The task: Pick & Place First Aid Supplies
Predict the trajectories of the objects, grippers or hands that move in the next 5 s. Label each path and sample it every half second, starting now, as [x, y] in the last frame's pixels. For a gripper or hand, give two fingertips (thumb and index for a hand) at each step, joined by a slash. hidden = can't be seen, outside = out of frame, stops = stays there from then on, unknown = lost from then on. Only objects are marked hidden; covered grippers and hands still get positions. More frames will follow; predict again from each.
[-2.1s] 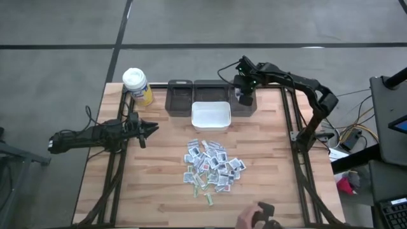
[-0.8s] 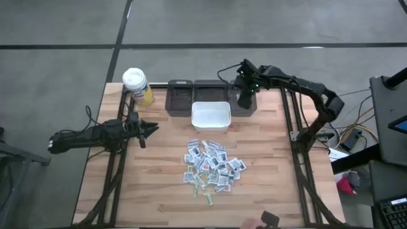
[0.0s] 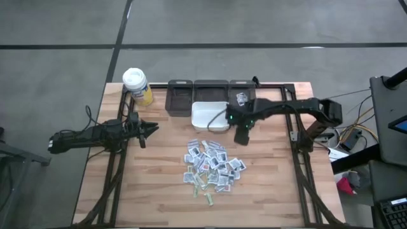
robot's right gripper: [239, 133]/[240, 129] [240, 150]/[240, 147] [237, 158]/[237, 155] [237, 162]/[236, 158] [235, 162]/[233, 157] [235, 161]/[234, 158] [234, 159]/[234, 159] [235, 160]/[234, 156] [235, 160]/[234, 156] [235, 157]/[235, 157] [240, 155]/[240, 155]

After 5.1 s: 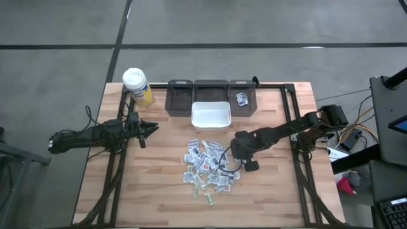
small white wipe packet: [239, 158] [239, 157] hidden hidden hidden hidden [240, 98] [240, 99] [240, 100] hidden hidden
operator's hand: outside outside outside outside [251, 226]/[255, 222] [250, 216]/[254, 210] [249, 209]/[252, 203] outside outside outside outside
robot's right gripper: [239, 155]/[239, 155] [240, 153]/[240, 153] [255, 139]/[255, 139] [249, 112]/[249, 112] [243, 94]/[243, 94] [240, 98]/[240, 98] [241, 98]/[241, 98] [240, 97]/[241, 94] [241, 92]/[242, 90] [241, 108]/[241, 107] [241, 134]/[241, 132]

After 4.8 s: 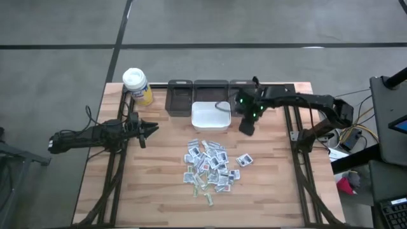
robot's right gripper: [242, 126]/[243, 125] [240, 142]/[241, 140] [245, 147]/[247, 146] [246, 155]/[248, 154] [246, 156]/[250, 153] [247, 157]/[251, 154] [247, 159]/[251, 156] [247, 158]/[249, 156] [247, 158]/[247, 158] [251, 156]/[251, 156] [252, 130]/[252, 130]

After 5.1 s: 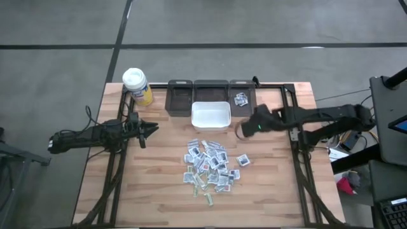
robot's right gripper: [251, 124]/[251, 124] [243, 99]/[243, 99] [242, 97]/[242, 97] [242, 100]/[242, 100] [241, 99]/[244, 98] [244, 100]/[246, 99] [248, 115]/[248, 114] [250, 140]/[251, 140] [248, 154]/[249, 153] [247, 156]/[250, 154] [244, 158]/[249, 155]

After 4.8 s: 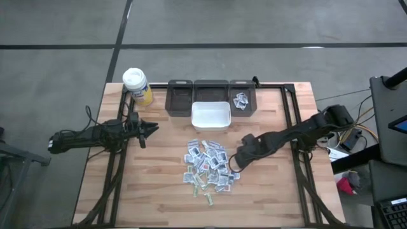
robot's right gripper: [246, 158]/[251, 155] [244, 159]/[249, 156] [244, 159]/[248, 156] [245, 158]/[247, 157] [245, 158]/[246, 157] [247, 157]/[247, 157] [247, 156]/[247, 156] [245, 139]/[245, 139] [244, 112]/[244, 112] [244, 96]/[244, 96] [243, 98]/[243, 98]

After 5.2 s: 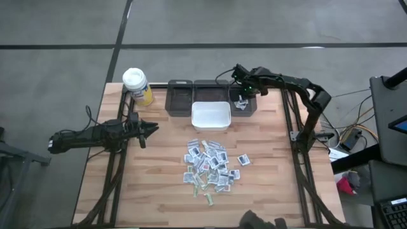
robot's right gripper: [244, 99]/[244, 99] [243, 98]/[244, 98] [242, 98]/[246, 97] [247, 106]/[247, 106] [249, 127]/[249, 127] [250, 146]/[250, 146] [246, 152]/[246, 152] [246, 153]/[249, 151] [245, 157]/[248, 155] stops

